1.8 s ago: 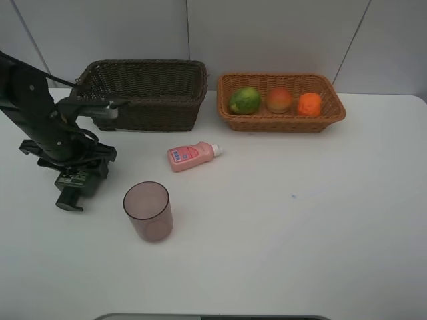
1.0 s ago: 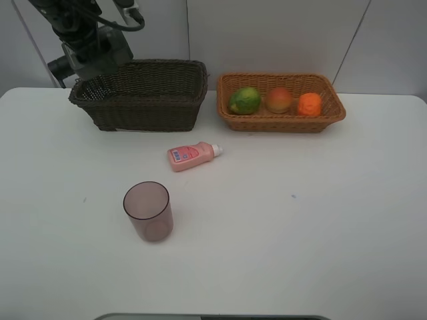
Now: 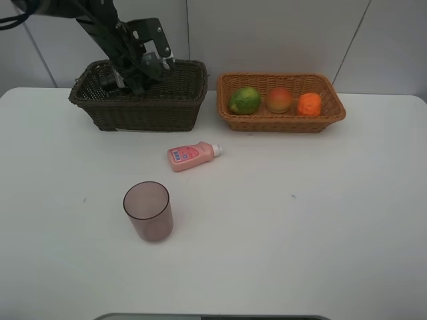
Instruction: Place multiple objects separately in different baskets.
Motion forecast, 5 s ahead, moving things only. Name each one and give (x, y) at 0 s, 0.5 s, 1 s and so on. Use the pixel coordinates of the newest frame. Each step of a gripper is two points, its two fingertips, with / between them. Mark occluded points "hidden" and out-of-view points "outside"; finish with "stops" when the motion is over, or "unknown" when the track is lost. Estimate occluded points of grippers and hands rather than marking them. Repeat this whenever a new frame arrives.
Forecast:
dark green pump bottle: (135, 73) (140, 86) (144, 98) stops
black robot gripper: (135, 77)/(142, 93) (140, 81)/(148, 95) (145, 85)/(154, 97) (149, 73)/(164, 84) (163, 81)/(185, 93) (168, 92)/(195, 110) (173, 105)/(204, 127) (174, 122)/(206, 143) (173, 131)/(202, 153) (175, 138)/(202, 161) (178, 144)/(203, 168)

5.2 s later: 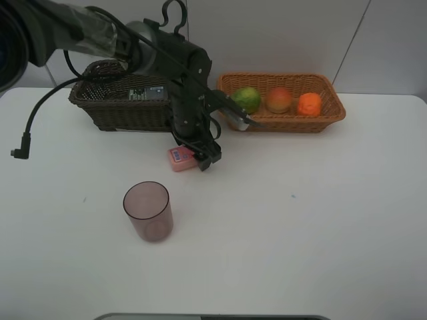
pink bottle with white cap: (193, 156) (193, 156) (190, 158) (189, 153) (177, 135) (154, 108) (131, 81) (117, 67) (111, 74) (117, 89) (120, 93)
black robot gripper: (180, 147)/(203, 171) (183, 150)/(203, 172) (189, 154)/(201, 169) (188, 150)/(200, 165) (175, 131)/(189, 145) (149, 103)/(168, 113) (123, 76)/(147, 81) (107, 62)/(132, 65) (101, 69)/(125, 71) (100, 81)/(133, 85) (100, 80)/(143, 84)

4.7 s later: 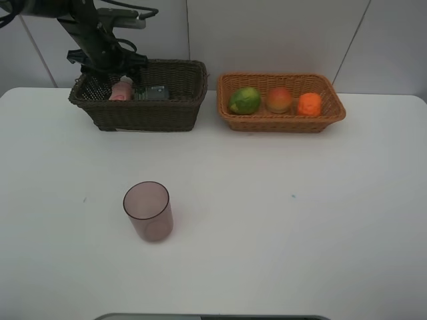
translucent mauve cup: (149, 211) (149, 211) (149, 211) (149, 211) (149, 211) (149, 211) (149, 211) (149, 211) (149, 211) (149, 208) (149, 197)
black robot gripper: (95, 82)/(140, 86) (103, 79)/(145, 83) (111, 78)/(149, 83) (109, 108)/(139, 119) (107, 139)/(130, 156) (118, 173)/(137, 189) (128, 189)/(143, 205) (136, 197)/(150, 211) (138, 201)/(152, 214) (140, 202)/(154, 212) (144, 196)/(159, 199)

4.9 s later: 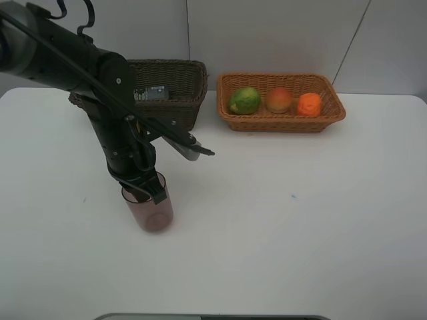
translucent mauve cup: (148, 201) (152, 183) (157, 165) (161, 81) (167, 62) (178, 83) (178, 88) stops
black robot gripper: (143, 201)/(157, 204) (147, 182)/(163, 184) (151, 163)/(168, 164) (144, 77)/(159, 76) (152, 59)/(166, 58) (167, 84)/(181, 81) (164, 90)/(184, 85) (158, 91)/(183, 86) (141, 70)/(173, 75) (73, 58)/(116, 66) (11, 55)/(63, 60)

